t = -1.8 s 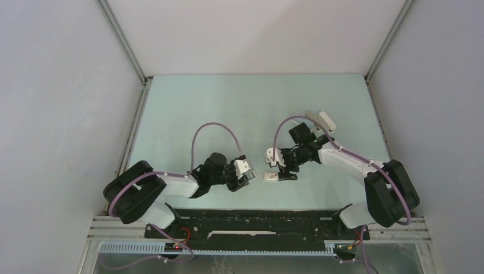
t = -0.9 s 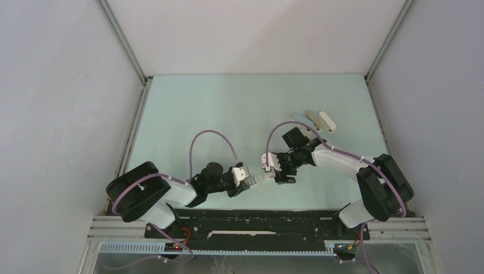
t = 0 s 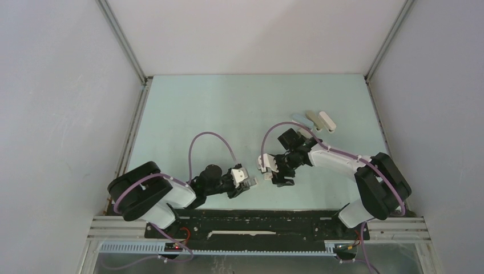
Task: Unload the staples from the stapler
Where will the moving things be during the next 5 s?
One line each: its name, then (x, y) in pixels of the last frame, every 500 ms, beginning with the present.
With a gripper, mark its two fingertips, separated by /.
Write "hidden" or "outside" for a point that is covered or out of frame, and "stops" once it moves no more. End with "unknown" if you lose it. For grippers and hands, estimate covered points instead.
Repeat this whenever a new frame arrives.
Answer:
white staple box sleeve: (271, 176) (271, 176) (271, 176) (270, 176) (269, 176) (268, 177) (265, 179) (264, 181) stops
robot's right gripper: (278, 186)/(274, 171) (278, 187)/(274, 172) (277, 185)/(273, 171) (277, 184)/(274, 171) (276, 182)/(274, 171) (275, 183)/(273, 174) (274, 183)/(272, 176) (272, 185)/(270, 179) stops

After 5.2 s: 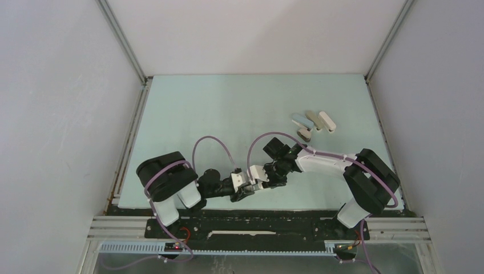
robot's left gripper: (253, 185)/(255, 192) (254, 185)/(255, 192) (254, 185)/(256, 192) (255, 186)/(256, 193) (256, 185)/(258, 192) (256, 184)/(258, 190) (256, 181)/(259, 191) (250, 172)/(257, 186) (240, 165)/(249, 179) (225, 162)/(238, 174) (223, 165)/(236, 172)
robot's right gripper: (271, 187)/(269, 181) (271, 188)/(269, 182) (272, 189)/(269, 182) (272, 189)/(269, 182) (272, 189)/(270, 183) (272, 189)/(269, 182) (272, 189)/(269, 180) (276, 189)/(271, 173) (284, 183)/(279, 166) (283, 178)/(281, 159) (284, 179)/(282, 161)

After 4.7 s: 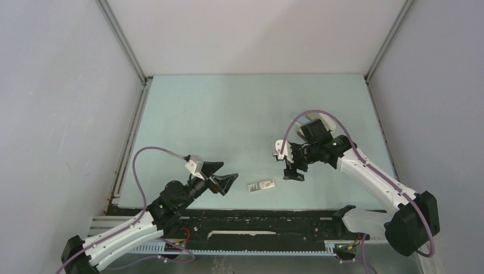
robot's left gripper: (224, 163)/(237, 173) (221, 167)/(235, 171) (223, 174)/(237, 175) (224, 175)/(238, 175) (233, 182)/(234, 182) (240, 186)/(241, 186) (247, 187)/(247, 187) (249, 187)/(249, 187) (249, 188)/(250, 188) (248, 187)/(249, 187) (241, 187)/(244, 187)
robot's right gripper: (284, 178)/(282, 159) (282, 178)/(280, 162) (281, 173)/(281, 164) (280, 172)/(280, 167) (282, 175)/(282, 174) (280, 182)/(280, 182) (278, 185)/(278, 185) stops

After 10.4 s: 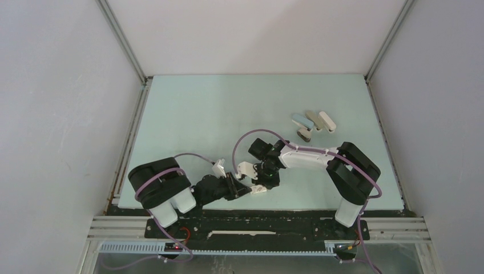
robot's left gripper: (250, 189)/(251, 188) (248, 188)/(249, 188) (248, 189)/(248, 189) (250, 190)/(250, 190) (251, 189)/(251, 189) (251, 190)/(251, 189) (251, 189)/(251, 189) (248, 181)/(248, 181) (232, 173)/(238, 173) (207, 158)/(224, 159) (177, 133)/(199, 133)
robot's right gripper: (269, 188)/(269, 188) (268, 188)/(268, 188) (268, 188)/(268, 188) (268, 188)/(268, 188) (268, 189)/(268, 189) (268, 189)/(268, 189) (268, 189)/(268, 189) (270, 186)/(270, 185) (284, 164)/(284, 162) (310, 147)/(318, 133) (315, 141)/(329, 123)

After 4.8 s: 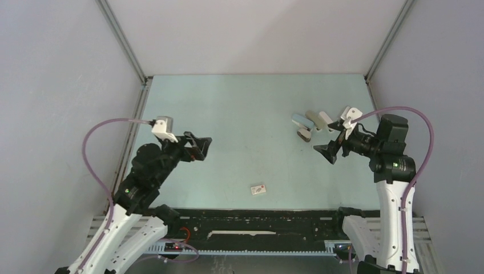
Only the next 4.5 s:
robot's left gripper: (190, 137)/(211, 138) (162, 135)/(186, 133) stops
robot's right gripper: (315, 145)/(328, 126) (323, 127)/(338, 118) (322, 129)/(338, 121) (324, 124)/(341, 120) stops

